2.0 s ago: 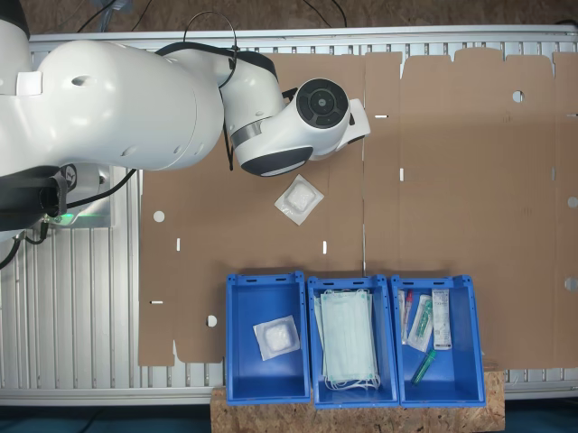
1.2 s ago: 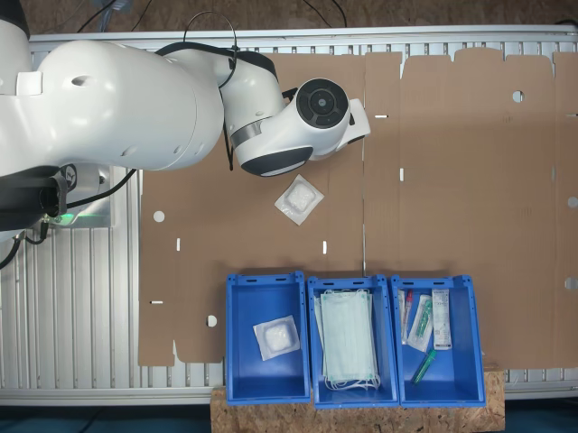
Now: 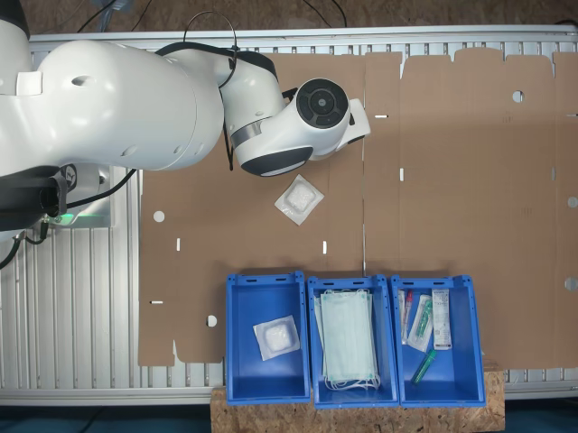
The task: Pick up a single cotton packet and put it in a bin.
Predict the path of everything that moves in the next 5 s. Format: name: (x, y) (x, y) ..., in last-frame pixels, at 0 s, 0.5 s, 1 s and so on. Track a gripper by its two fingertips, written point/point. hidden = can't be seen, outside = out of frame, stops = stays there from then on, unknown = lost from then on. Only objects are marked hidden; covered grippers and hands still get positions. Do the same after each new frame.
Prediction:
gripper: (332, 149)/(296, 161) (332, 149)/(296, 161) (332, 149)/(296, 161) (332, 149)/(296, 161) (332, 149)/(296, 161) (333, 145)/(296, 158) (338, 142)/(300, 158) (335, 168)/(299, 190) (322, 189)/(292, 216) (313, 186)/(288, 216) (306, 182)/(285, 213)

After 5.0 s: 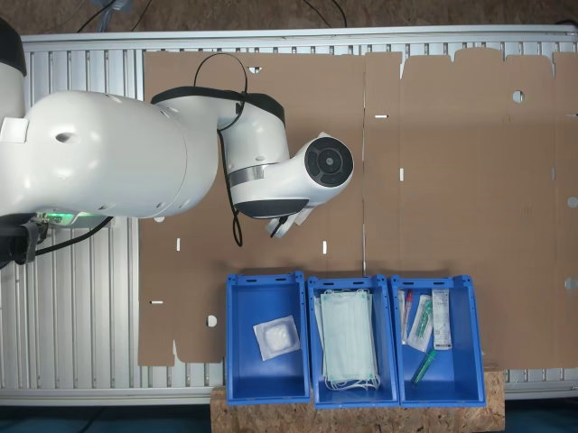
gripper: (306, 182)/(285, 213) (307, 180)/(288, 212) (308, 178)/(291, 210) (309, 178)/(292, 210) (309, 178)/(292, 210) (309, 178)/(292, 210) (309, 178)/(292, 210) (309, 178)/(292, 210) (307, 183)/(296, 205) (303, 192)/(301, 196) (303, 191)/(301, 196)

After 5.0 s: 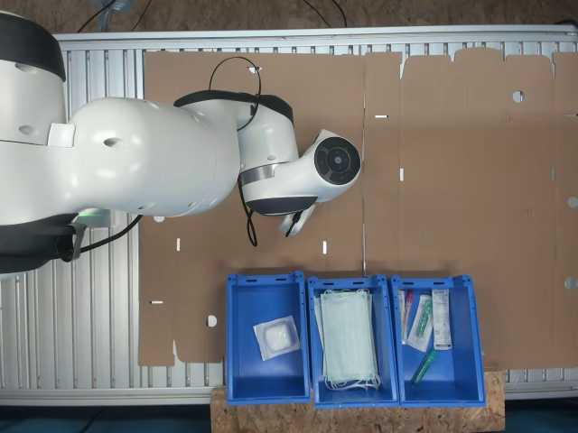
white square cotton packet: (300, 198) (303, 198) (317, 191) (310, 215) hidden hidden hidden hidden hidden hidden hidden
gripper: (303, 191)/(301, 196) (305, 191)/(303, 195) (321, 183)/(319, 188) (318, 199)/(315, 204) (298, 260)/(293, 265) (274, 314)/(269, 318) (275, 329)/(270, 332) (276, 329)/(270, 333) (276, 329)/(270, 333) (276, 329)/(270, 333) (280, 326)/(266, 336)

